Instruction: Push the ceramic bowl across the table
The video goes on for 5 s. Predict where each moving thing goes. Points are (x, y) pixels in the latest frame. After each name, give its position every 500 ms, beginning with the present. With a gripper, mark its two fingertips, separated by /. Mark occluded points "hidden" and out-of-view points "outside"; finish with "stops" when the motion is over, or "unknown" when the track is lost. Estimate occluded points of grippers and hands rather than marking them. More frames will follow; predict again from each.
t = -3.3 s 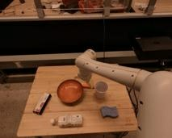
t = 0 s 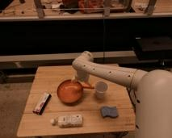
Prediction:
orange ceramic pan: (71, 91) (71, 91) (71, 91) (71, 91) (72, 91) (73, 91) (74, 90) (75, 90) (76, 90) (77, 89) (78, 89)
robot's right gripper: (89, 85)/(72, 81) (87, 84)/(70, 81) (81, 86)/(65, 85) (74, 89)/(68, 89) (69, 90)/(68, 90) (65, 92)/(64, 92) (64, 92)/(60, 92) (64, 92)/(58, 92) (66, 91)/(65, 91) (71, 90)/(70, 90) (73, 89)/(72, 89)

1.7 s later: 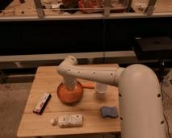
orange ceramic pan: (71, 91) (72, 91) (73, 91) (74, 90) (75, 90) (76, 90) (77, 89) (78, 89) (79, 88) (80, 88) (81, 88)
robot's right gripper: (71, 89)/(68, 89) (67, 91)/(66, 91) (64, 92)/(63, 92) (64, 92)/(58, 92) (65, 91)/(63, 91) (67, 91)/(66, 91) (71, 90)/(70, 90) (75, 89)/(74, 89) (79, 88)/(78, 88) (82, 87)/(82, 86) (87, 86)/(86, 85)

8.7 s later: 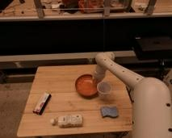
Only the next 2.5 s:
orange ceramic pan: (88, 85) (88, 85) (88, 85) (89, 84) (91, 83) (93, 82)
robot's right gripper: (95, 83)/(94, 83) (95, 83)/(94, 83) (95, 83)/(94, 83) (95, 82)/(94, 82) (96, 80)/(95, 79) (100, 79)/(99, 78)

